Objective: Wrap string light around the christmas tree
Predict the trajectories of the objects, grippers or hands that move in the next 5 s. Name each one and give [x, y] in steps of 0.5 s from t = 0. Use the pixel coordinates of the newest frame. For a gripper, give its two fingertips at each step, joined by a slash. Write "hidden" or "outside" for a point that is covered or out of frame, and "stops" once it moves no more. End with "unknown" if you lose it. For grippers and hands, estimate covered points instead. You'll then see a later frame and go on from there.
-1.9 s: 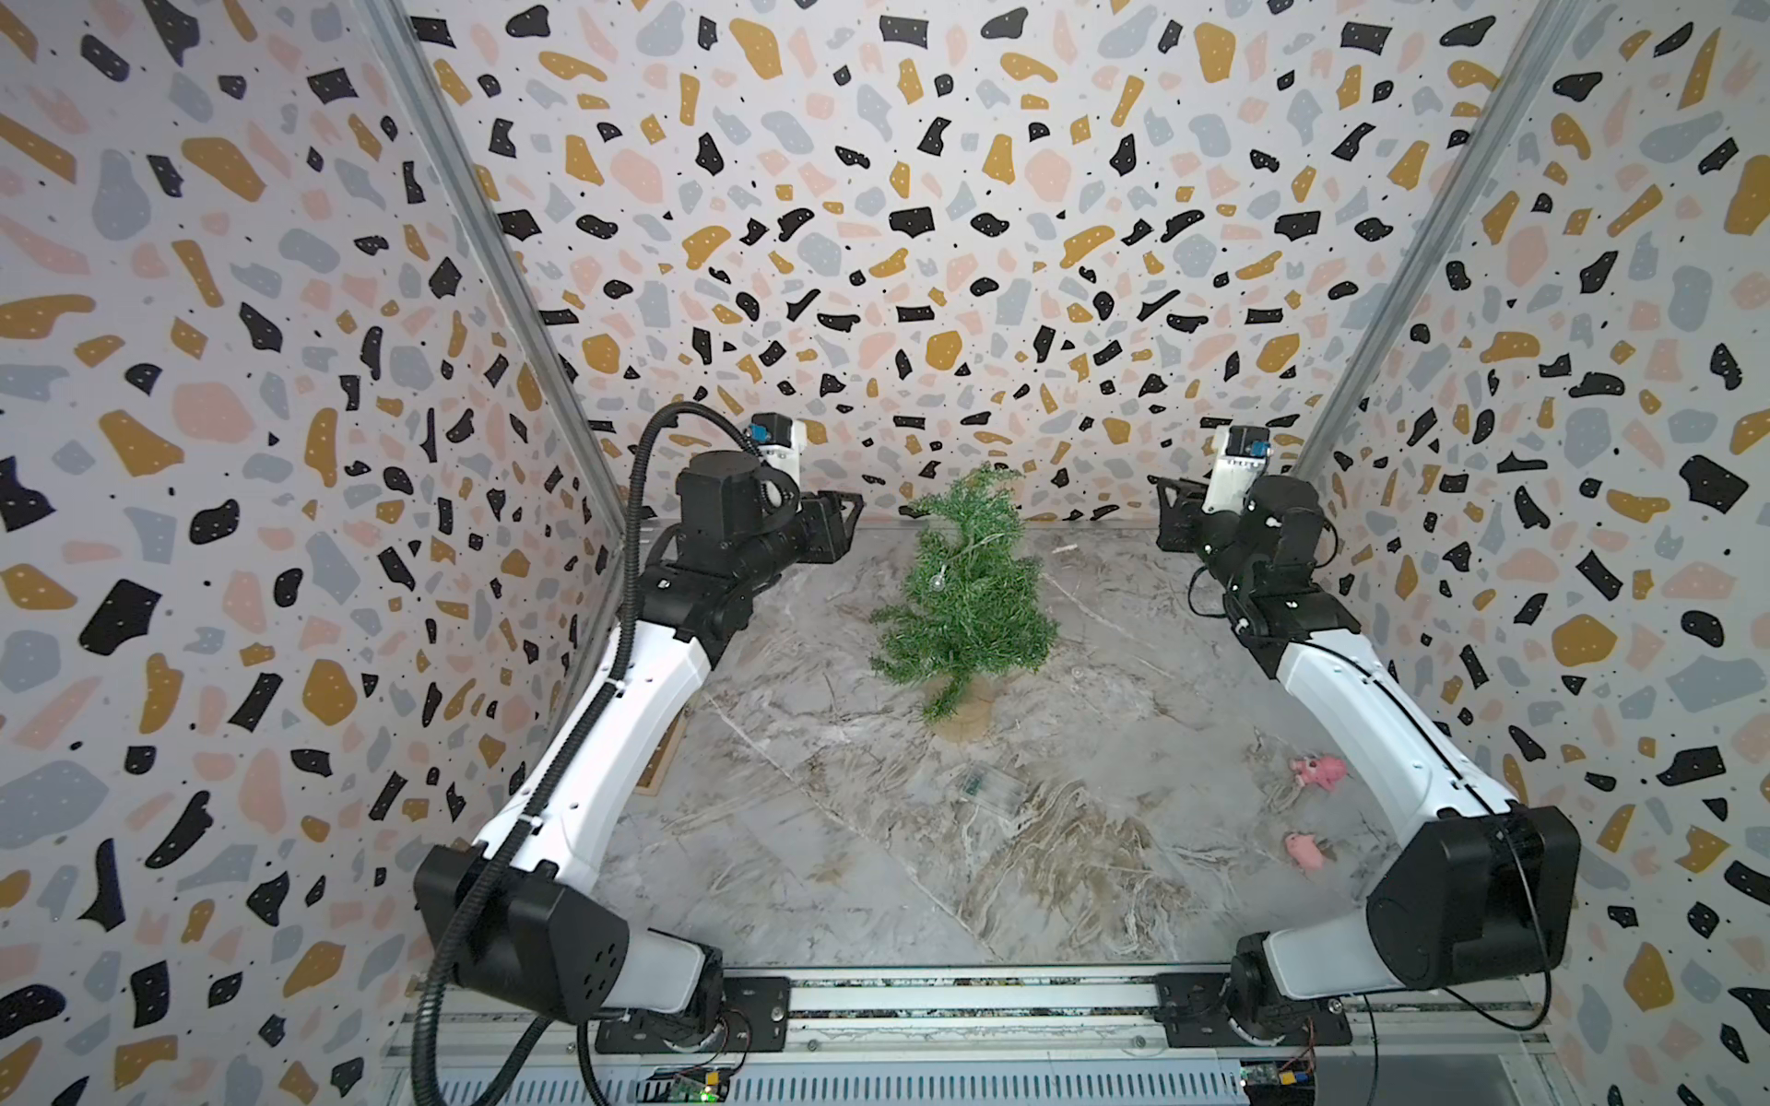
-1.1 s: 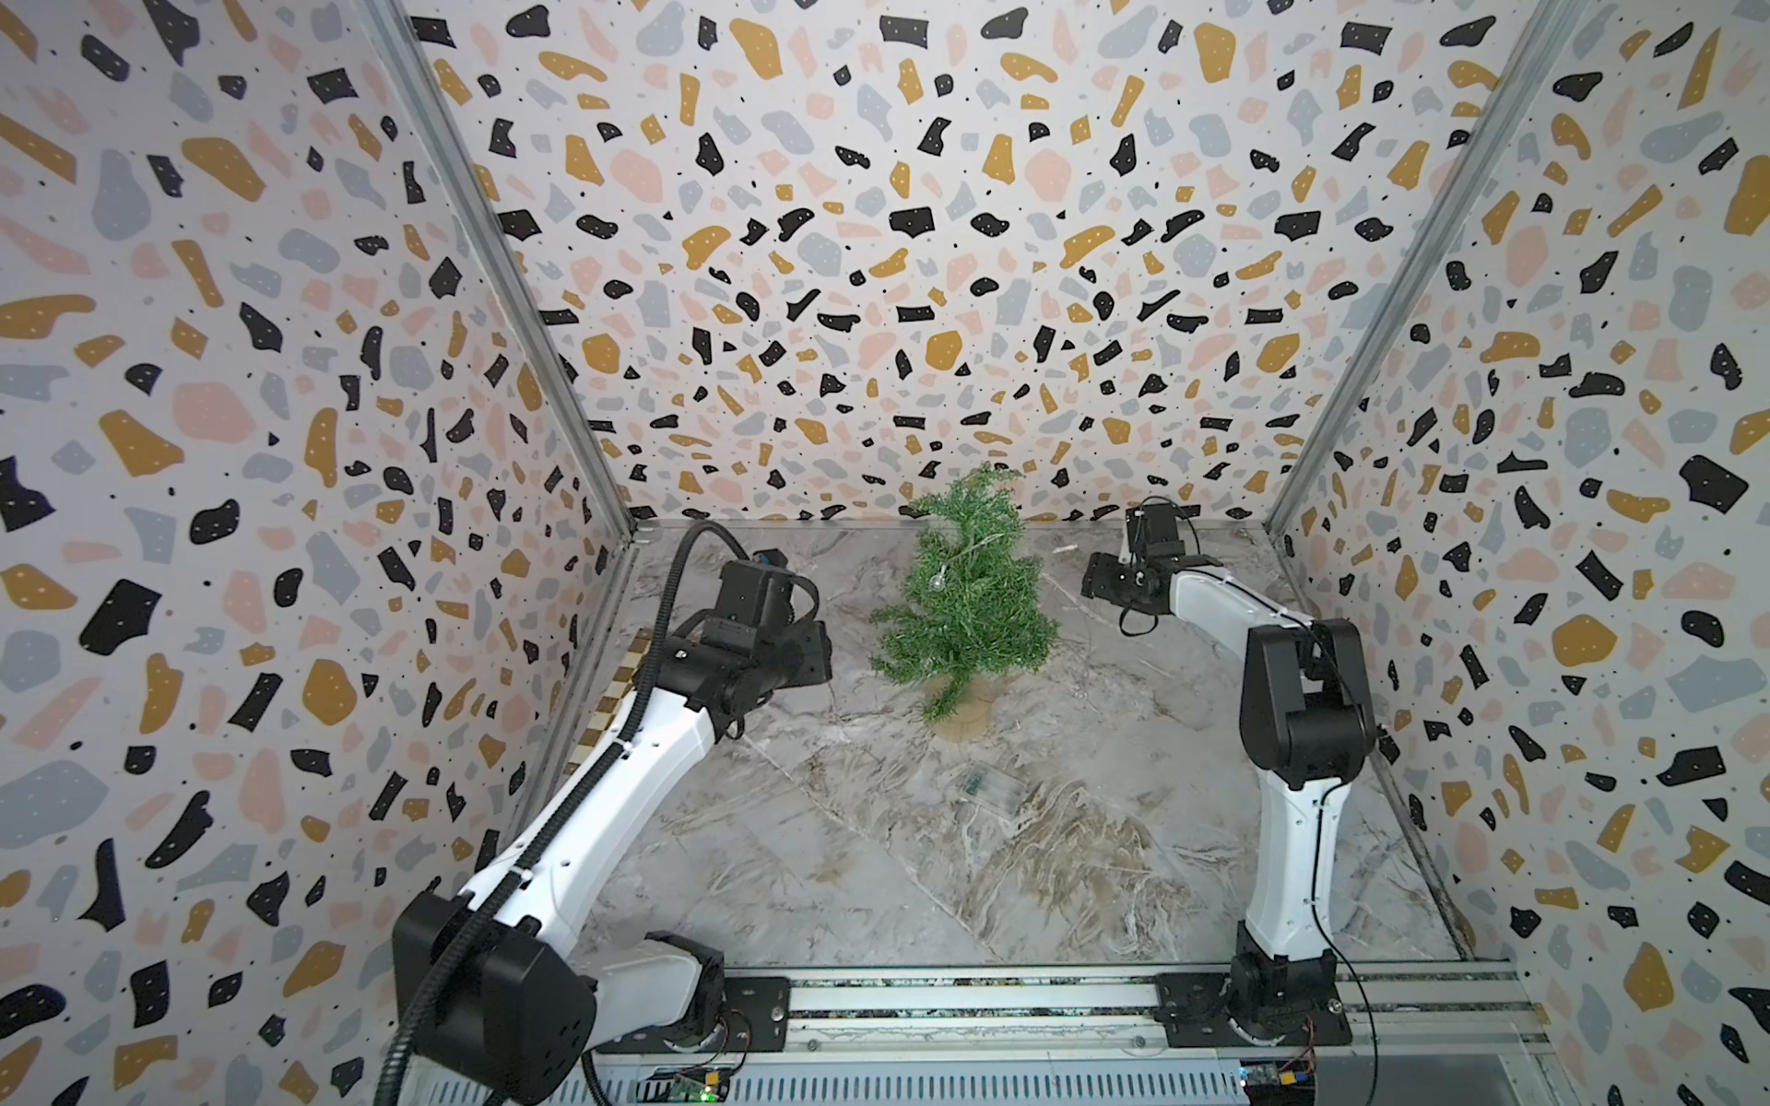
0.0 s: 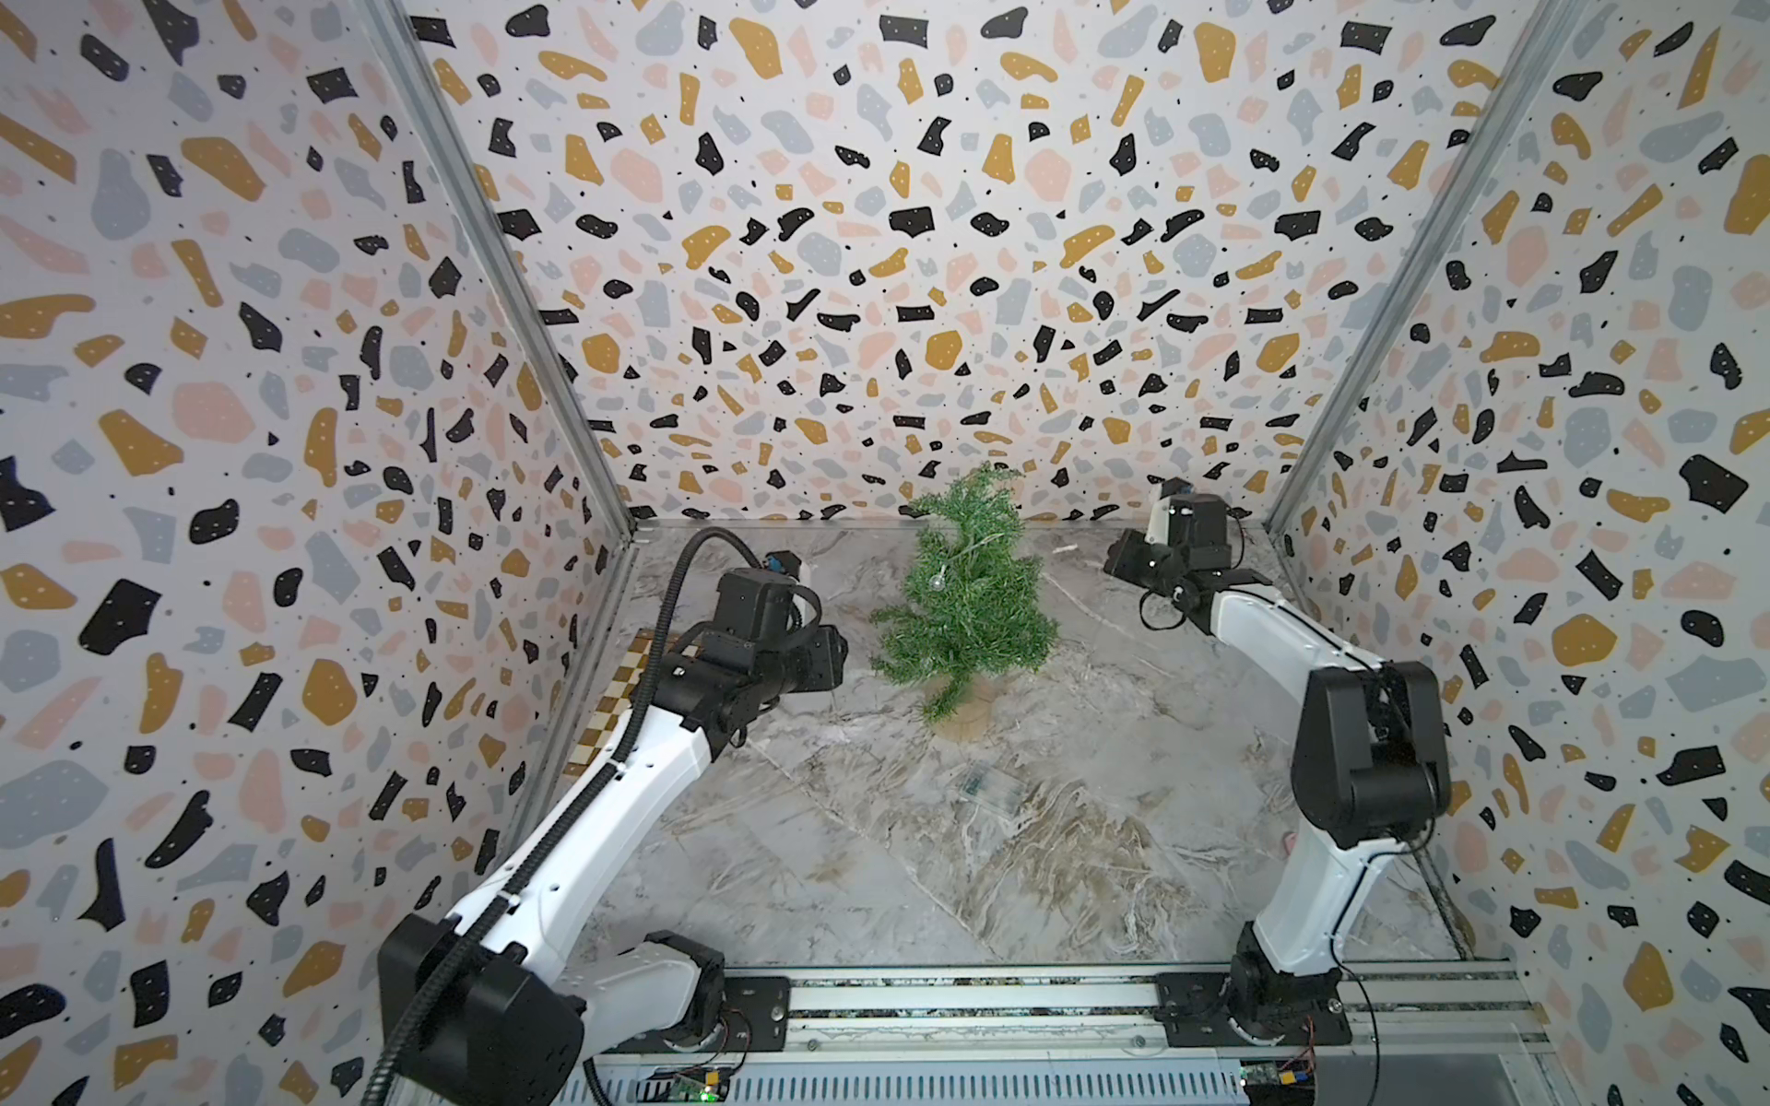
thin wire string light: [957, 592] [976, 584] [1012, 575] [1037, 575] [1047, 572] [1042, 572] [1023, 579] [993, 594] [972, 606] [960, 608] [957, 608]
robot's left gripper: [811, 650]/[846, 648] [816, 621]/[853, 625] [965, 642]/[1002, 680] [1083, 578]/[1125, 632] [1116, 560]/[1153, 614] [1151, 575]/[1152, 577] [1101, 582]/[1102, 583] [1018, 590]/[1019, 591] [969, 591]/[970, 592] [905, 582]/[906, 583] [895, 582]/[897, 582]
robot's right gripper: [1107, 550]/[1108, 550] [1165, 467]/[1166, 467] [1176, 440]/[1176, 440] [1208, 440]/[1209, 440] [1189, 464]/[1190, 463] [1158, 475]/[1160, 473] [1130, 486]/[1153, 477] [1134, 488]/[1169, 492] [1049, 569]/[1087, 567] [986, 674]/[1022, 654] [950, 697]/[980, 678]

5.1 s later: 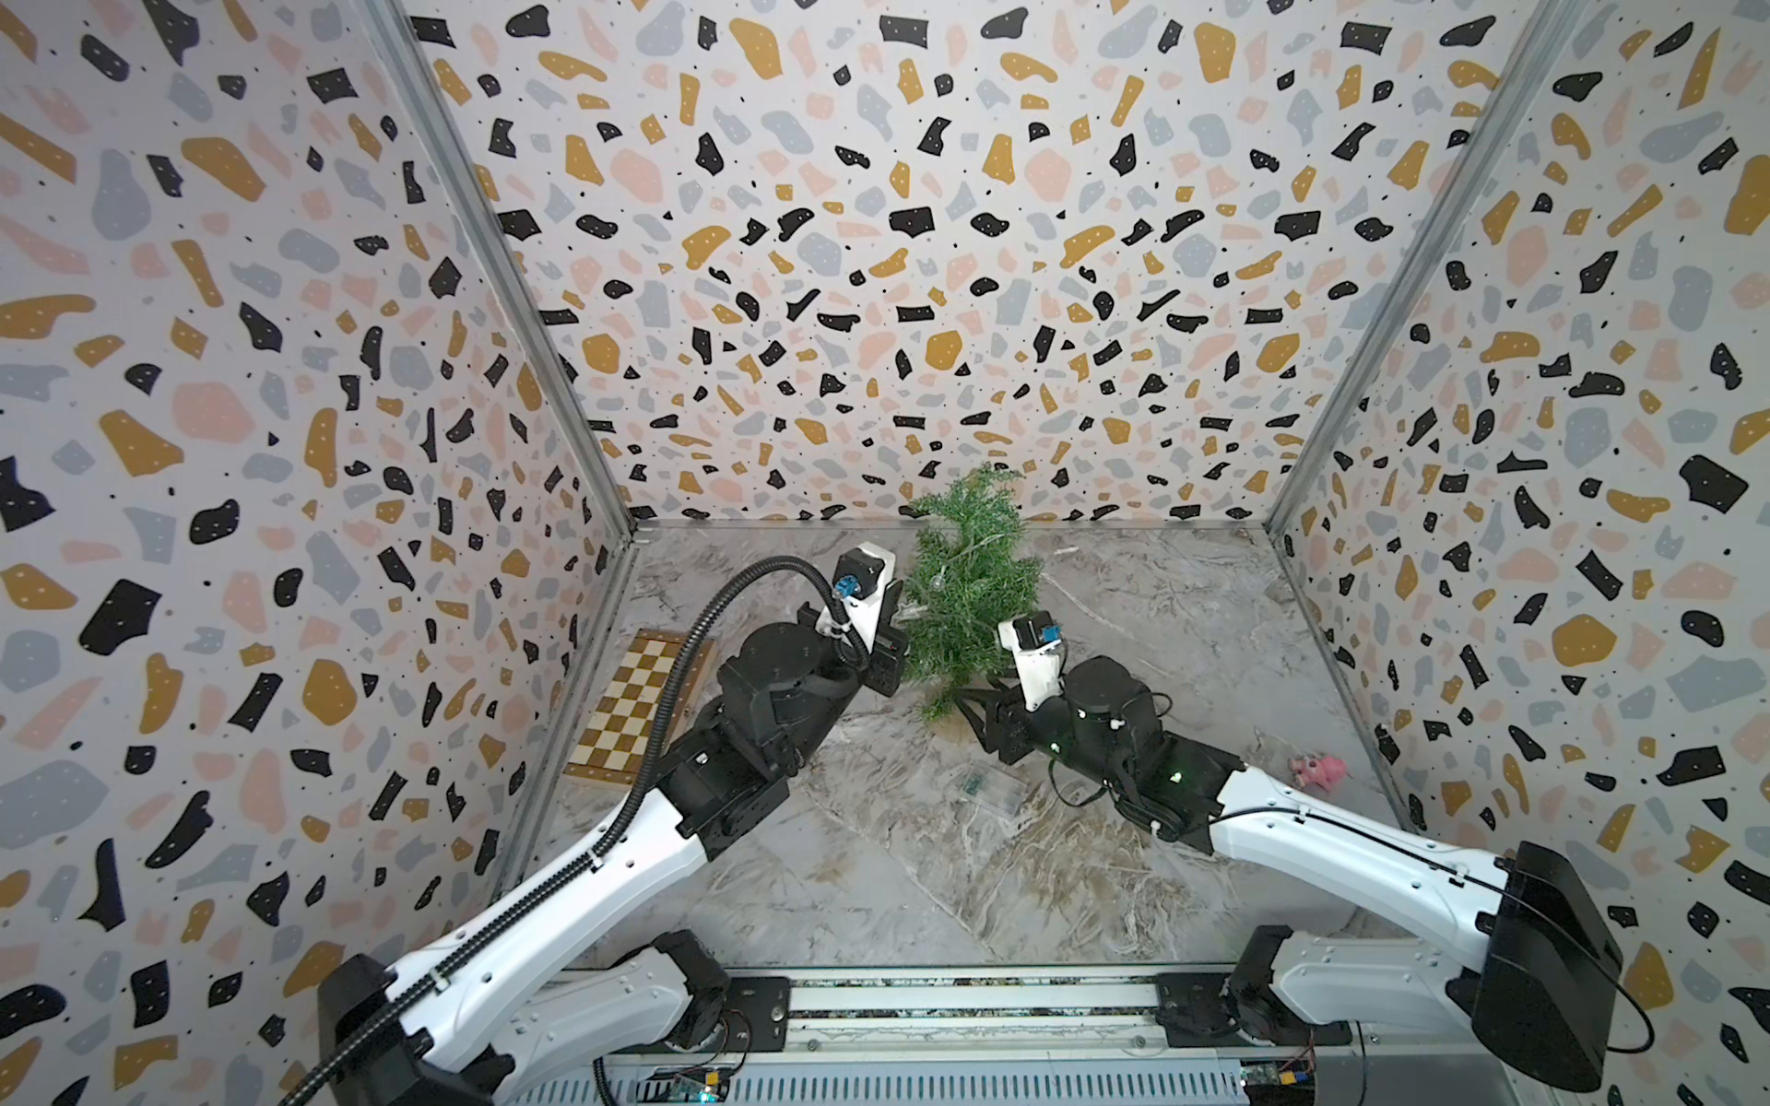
thin wire string light: [957, 608] [956, 613] [954, 620] [950, 622] [944, 600] [951, 575] [957, 561] [965, 564] [965, 574] stops
robot's left gripper: [897, 583]/[898, 583] [922, 603]/[923, 604] [906, 607]/[907, 608] [879, 601]/[880, 602] [860, 602]/[862, 602] [871, 562]/[872, 562] [896, 535]/[901, 536] [923, 560]/[930, 562] [899, 577]/[918, 581] [888, 591]/[909, 595] [891, 599]/[911, 603]
robot's right gripper: [953, 695]/[985, 678] [940, 684]/[978, 673] [963, 663]/[964, 662] [983, 664]/[984, 663] [950, 543]/[951, 542] [925, 409]/[926, 408] [947, 363]/[948, 363] [998, 392]/[998, 391] [1024, 476]/[1025, 476] [1062, 447]/[1063, 447] [1072, 496]/[1073, 496]

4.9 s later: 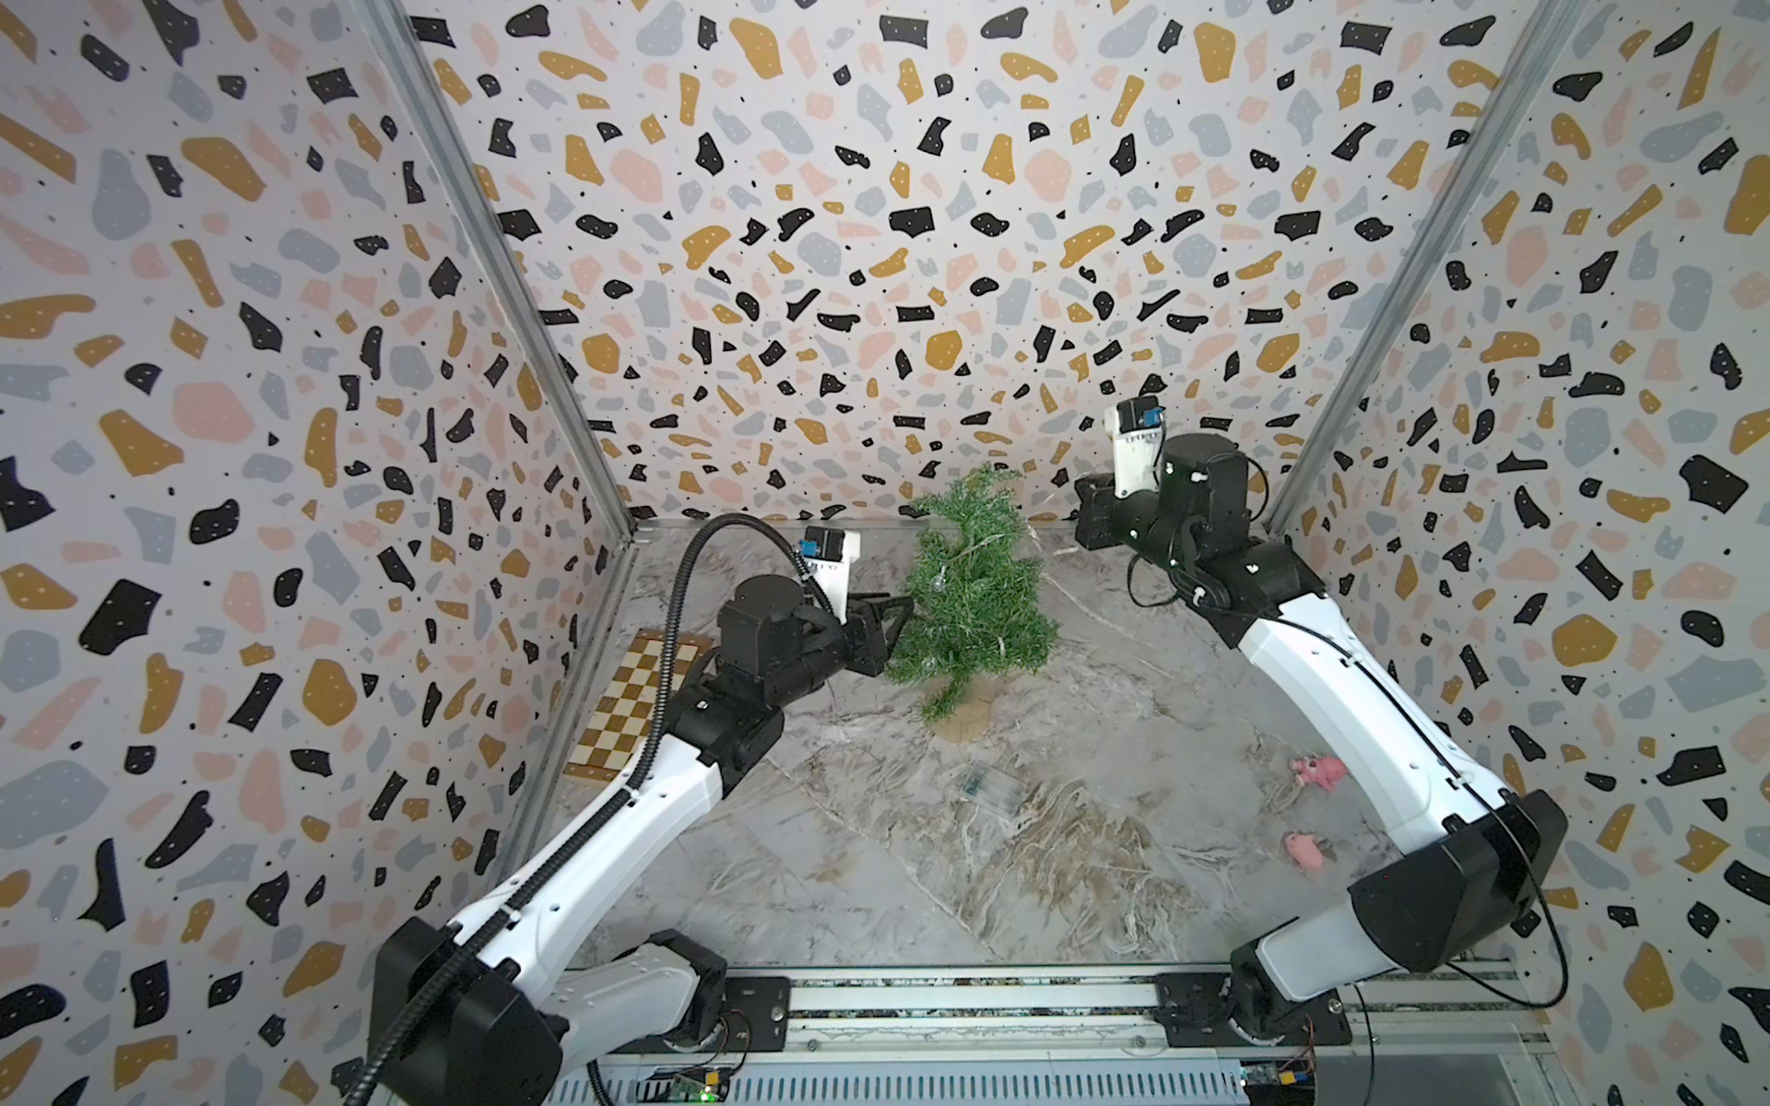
robot's left gripper: [889, 598]/[909, 602] [908, 609]/[928, 614] [913, 612]/[932, 617] [918, 616]/[937, 620] [920, 616]/[939, 621] [919, 617]/[939, 621] [908, 620]/[941, 627] [908, 625]/[940, 632] [908, 625]/[939, 633] [899, 641]/[931, 649] [847, 670]/[884, 677]
robot's right gripper: [1073, 483]/[1074, 483] [1045, 581]/[1046, 580] [998, 624]/[999, 624] [1001, 650]/[1017, 646] [1021, 653]/[1025, 652] [1007, 682]/[1010, 681] [1004, 675]/[1020, 673] [1004, 648]/[1022, 649] [1021, 663]/[1024, 664] [1032, 697]/[1046, 696] [1036, 767]/[1069, 761]

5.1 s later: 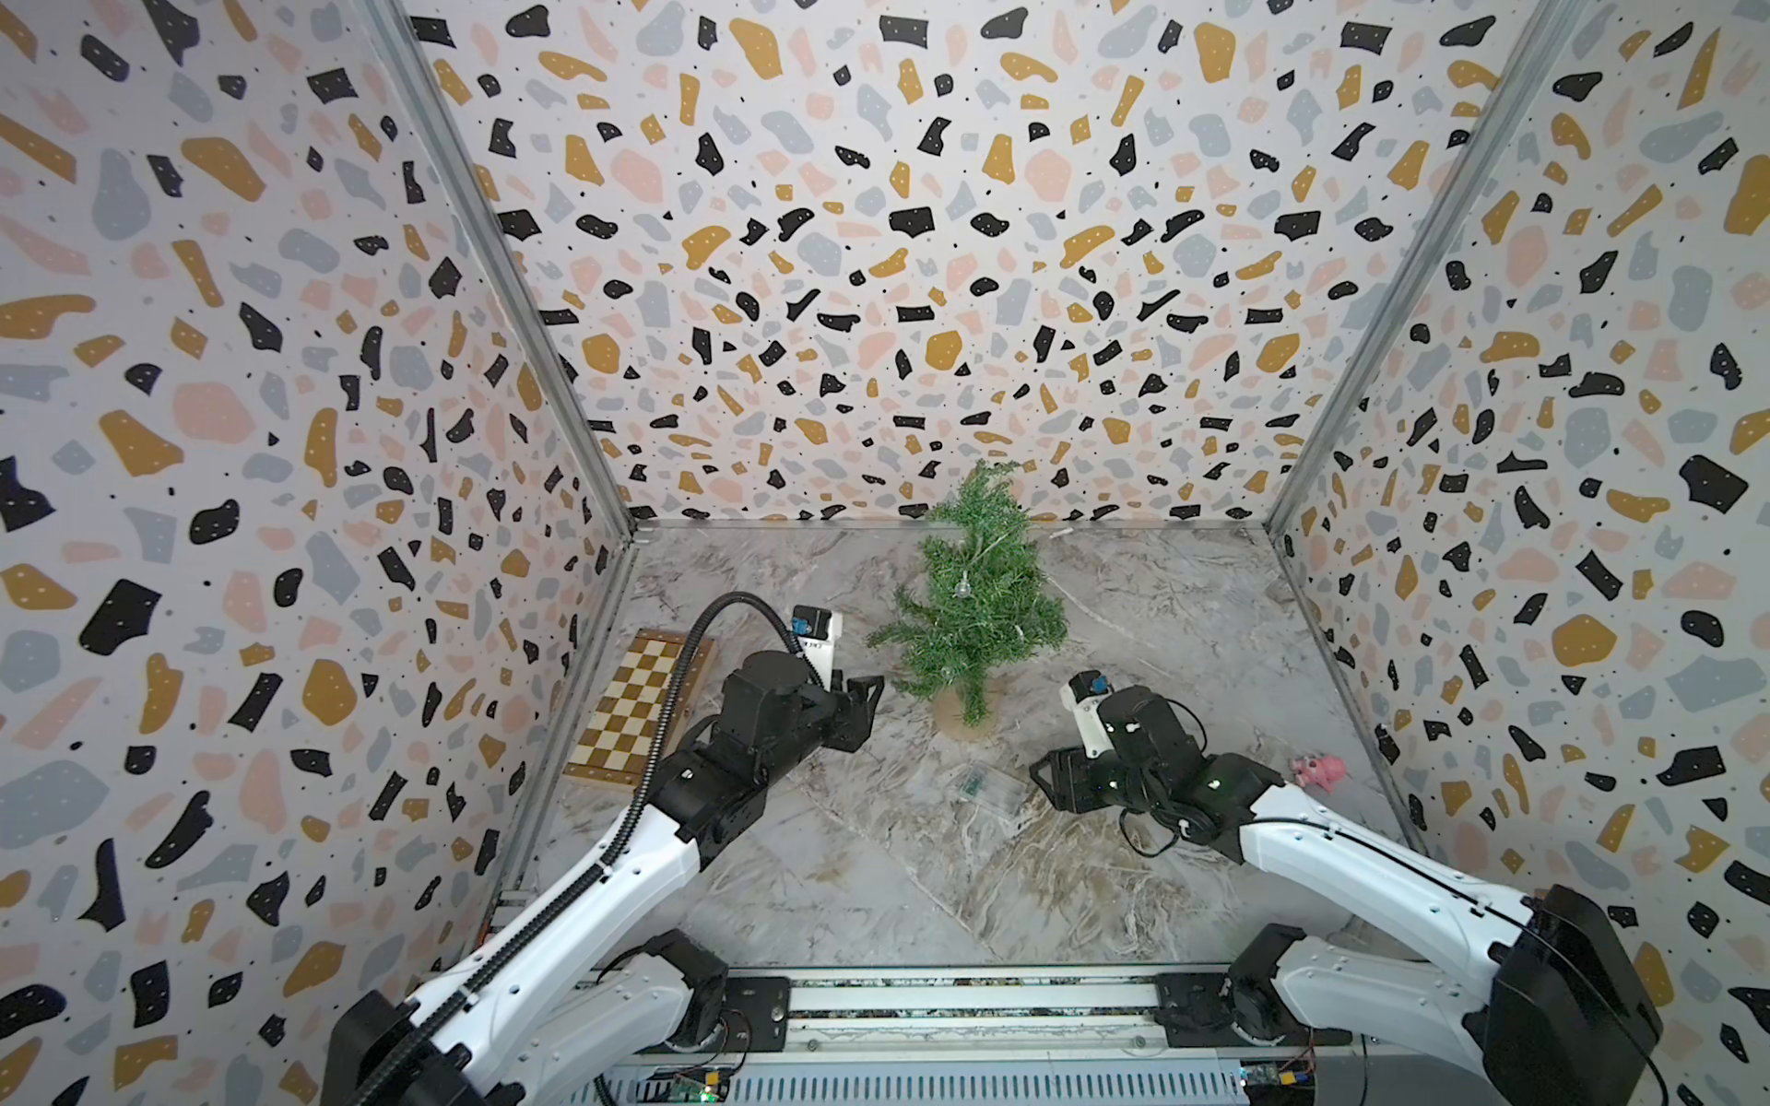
robot's left gripper: [843, 675]/[881, 682] [846, 688]/[884, 693] [851, 687]/[888, 692] [851, 688]/[889, 692] [805, 677]/[851, 682] [742, 666]/[800, 669] [665, 688]/[719, 678] [672, 690]/[728, 680] [678, 703]/[748, 693] stops
robot's right gripper: [1030, 774]/[1066, 766] [999, 821]/[1044, 802] [999, 809]/[1043, 786] [1032, 780]/[1078, 764] [1081, 701]/[1130, 696] [1118, 640]/[1174, 647] [1212, 656]/[1272, 677] [1199, 666]/[1256, 683] [1172, 675]/[1243, 683] stops

